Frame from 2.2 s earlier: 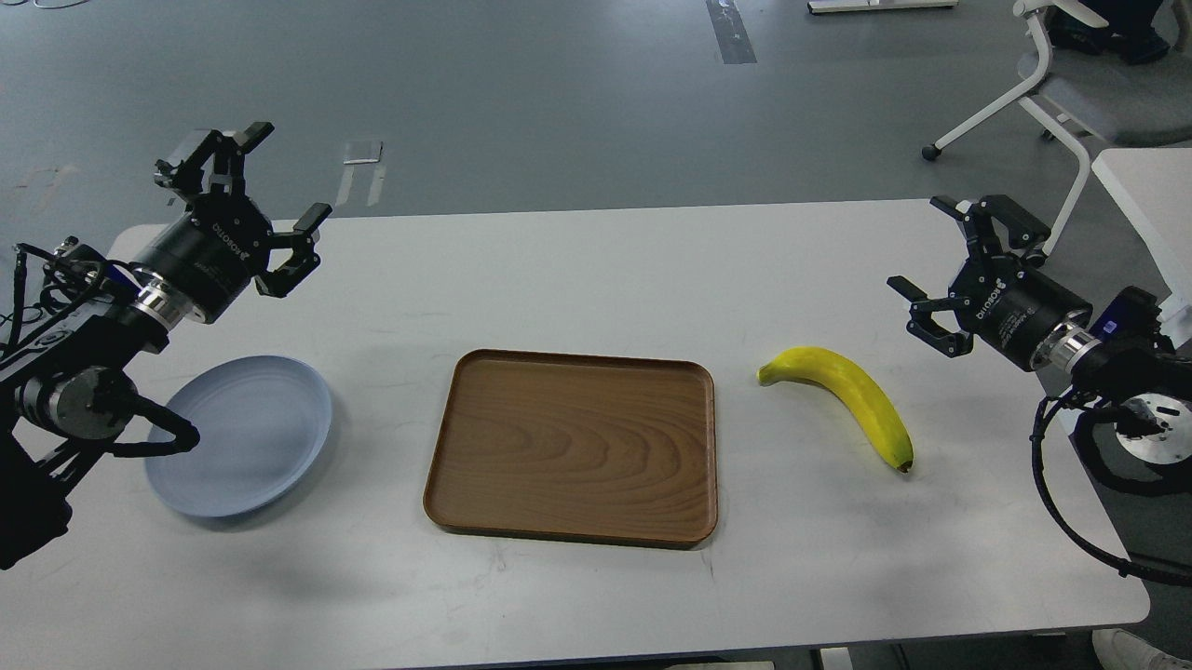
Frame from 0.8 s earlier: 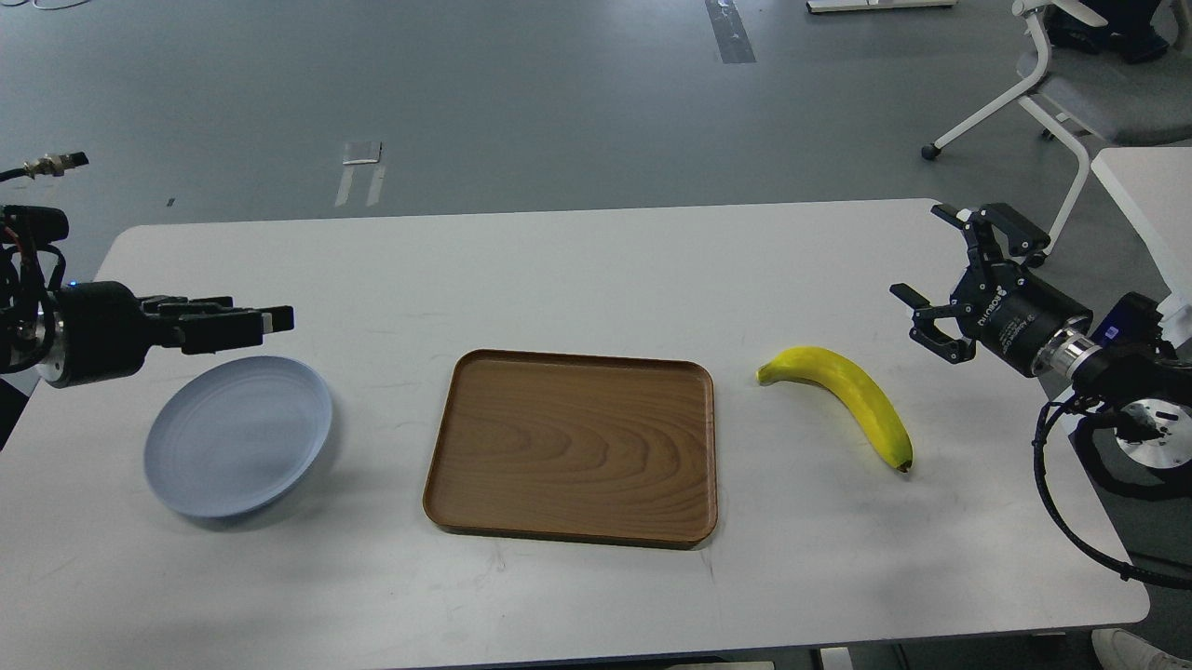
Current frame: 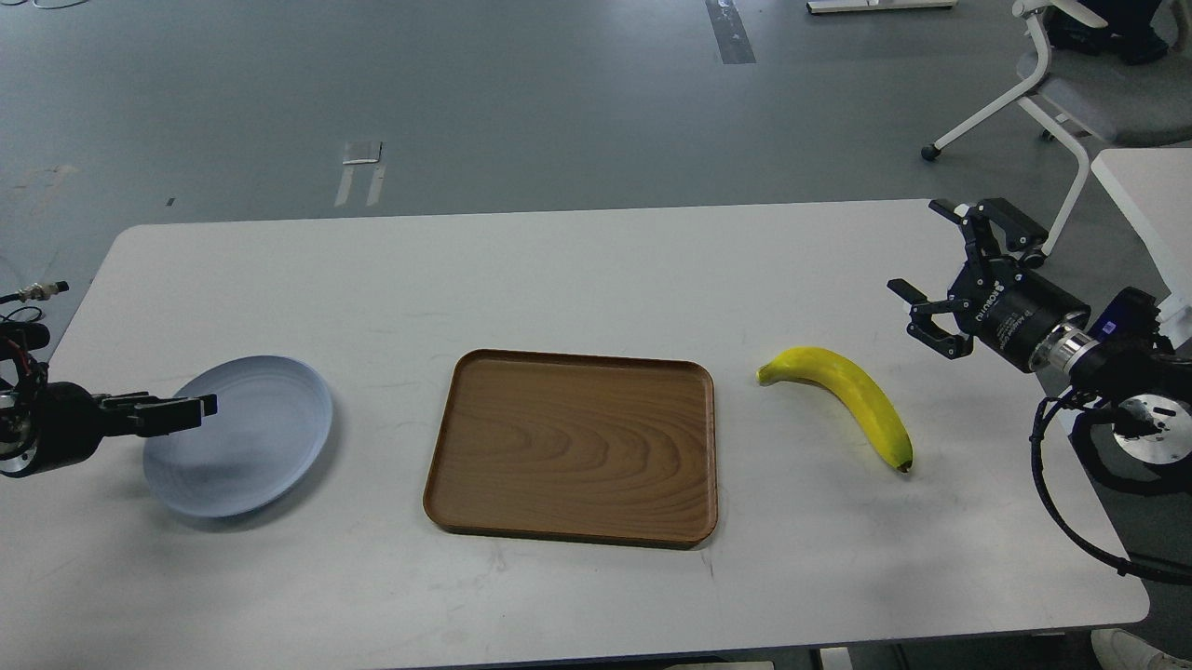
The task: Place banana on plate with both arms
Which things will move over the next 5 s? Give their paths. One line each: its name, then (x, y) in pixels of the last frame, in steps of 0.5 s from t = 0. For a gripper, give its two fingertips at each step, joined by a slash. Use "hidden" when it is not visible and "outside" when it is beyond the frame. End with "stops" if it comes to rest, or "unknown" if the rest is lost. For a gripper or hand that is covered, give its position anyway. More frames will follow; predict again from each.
light blue plate: (238, 435) (238, 435) (238, 435) (264, 385) (298, 314) (436, 323) (589, 403) (621, 418) (625, 426) stops
robot's left gripper: (216, 400)/(156, 399) (188, 413)/(130, 414) (173, 433)/(151, 435) (160, 436)/(160, 436) (204, 327)/(204, 327) (431, 257)/(431, 257) (546, 342)/(546, 342) (575, 361)/(575, 361) (575, 371)/(571, 369) (583, 368)/(533, 345) (431, 66)/(429, 137)
robot's right gripper: (940, 200)/(898, 274) (934, 203)/(892, 276) (934, 204)/(892, 277) (933, 206)/(892, 279) (934, 205)/(893, 278) (945, 206)/(903, 278) (952, 192)/(908, 265) (965, 192)/(921, 265) stops

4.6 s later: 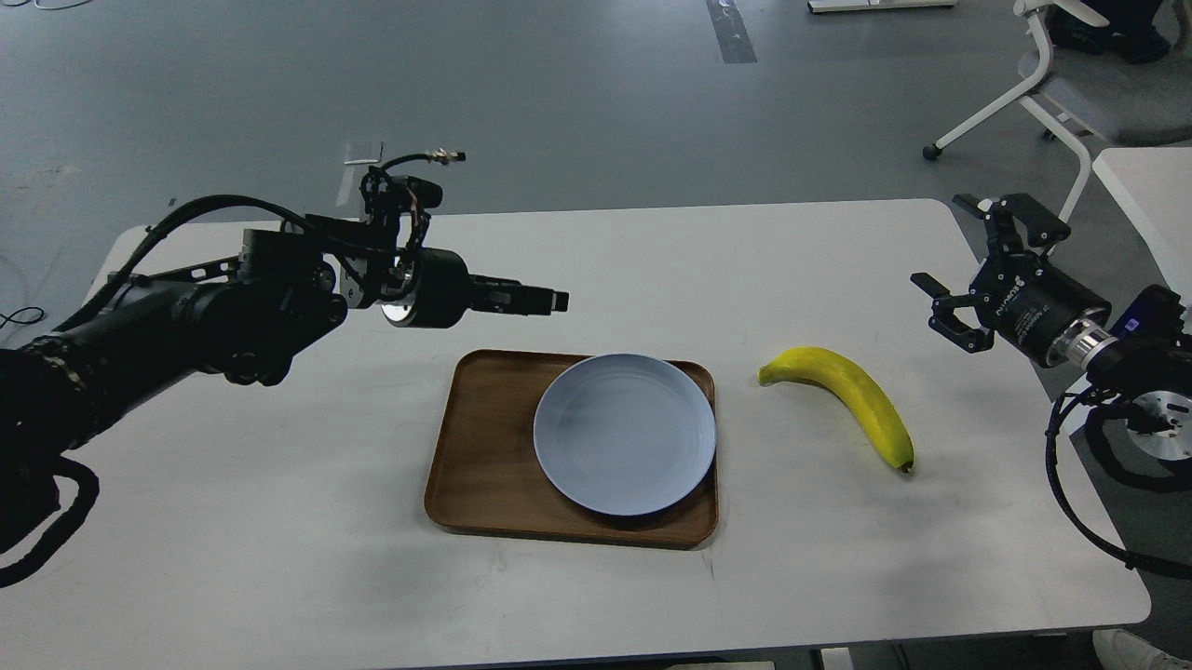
yellow banana: (849, 393) (849, 393) (849, 393) (849, 393) (849, 393) (862, 380) (863, 340) (744, 344) (667, 371) (632, 397) (617, 414)
robot's left gripper: (573, 307)/(521, 299) (306, 37)/(337, 119) (199, 52)/(265, 128) (204, 51)/(269, 127) (203, 51)/(268, 127) (195, 50)/(260, 126) (195, 49)/(260, 125) (193, 46)/(260, 123) stops
robot's right gripper: (966, 195)/(922, 268) (964, 202)/(923, 274) (981, 223)/(992, 284) (885, 348)/(942, 346) (832, 392)/(886, 377) (850, 404)/(852, 403) (887, 334)/(887, 334) (744, 309)/(744, 309) (669, 391)/(671, 390) (623, 413)/(645, 397) (617, 420)/(664, 385)

